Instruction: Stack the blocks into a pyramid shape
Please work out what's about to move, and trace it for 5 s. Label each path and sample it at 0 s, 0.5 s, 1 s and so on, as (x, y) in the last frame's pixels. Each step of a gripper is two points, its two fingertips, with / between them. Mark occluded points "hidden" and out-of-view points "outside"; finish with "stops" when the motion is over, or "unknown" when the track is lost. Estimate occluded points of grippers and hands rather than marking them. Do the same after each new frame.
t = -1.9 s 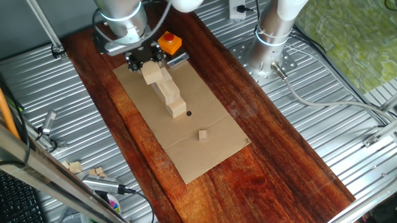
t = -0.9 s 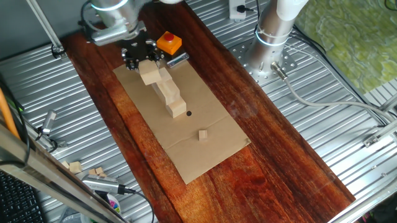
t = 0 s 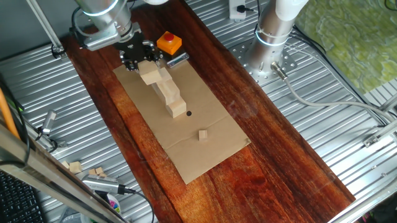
large wooden cube: (149, 72) (149, 73) (149, 73) (155, 74) (161, 74) (165, 73) (166, 73) (165, 75) stops
gripper: (157, 65)/(142, 71) (157, 65)/(142, 71) (158, 66)/(143, 71) (167, 65)/(152, 71) (168, 66)/(153, 71) (170, 66)/(155, 72) (173, 67)/(158, 72) (171, 69)/(157, 75) stops

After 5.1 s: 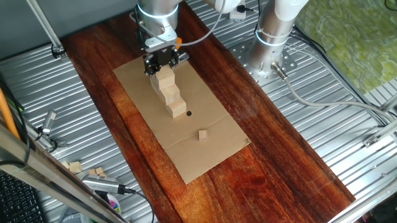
gripper: (169, 71)/(155, 76) (169, 70)/(155, 77) (169, 70)/(155, 77) (169, 70)/(155, 77) (169, 70)/(155, 77) (171, 67)/(153, 77) (172, 65)/(153, 75) (174, 58)/(150, 71) (172, 55)/(148, 65) (166, 58)/(150, 62) (159, 64)/(157, 63)

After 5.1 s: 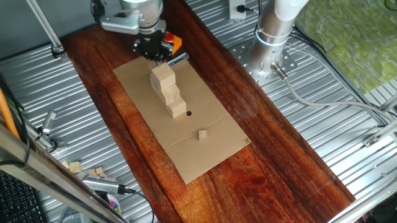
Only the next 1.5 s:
gripper: (158, 64)/(158, 64) (160, 64)/(160, 64) (167, 62)/(167, 62) (171, 61)/(171, 61)

